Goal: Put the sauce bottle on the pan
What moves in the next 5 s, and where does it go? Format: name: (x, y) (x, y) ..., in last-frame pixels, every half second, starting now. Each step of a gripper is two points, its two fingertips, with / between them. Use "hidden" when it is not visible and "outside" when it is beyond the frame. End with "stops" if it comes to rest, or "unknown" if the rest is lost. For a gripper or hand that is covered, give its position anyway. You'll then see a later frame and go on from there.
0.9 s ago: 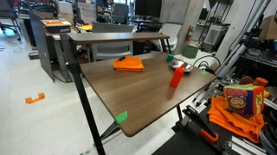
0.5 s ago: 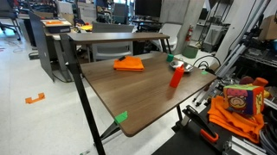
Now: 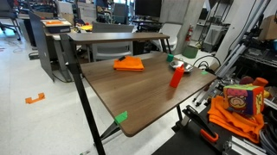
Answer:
red sauce bottle: (177, 77) (177, 77) (177, 77) (177, 77) (177, 77) (179, 75) (182, 61) (187, 52) (187, 54) (185, 58) (185, 59)
gripper: outside outside (213, 36)/(199, 37) (199, 54)/(186, 58) (191, 65)/(178, 71) (184, 73)/(177, 78) (184, 63)/(179, 66) (192, 50)/(186, 51) (189, 55)/(184, 56) (187, 61)/(181, 61) (188, 58)/(177, 59)

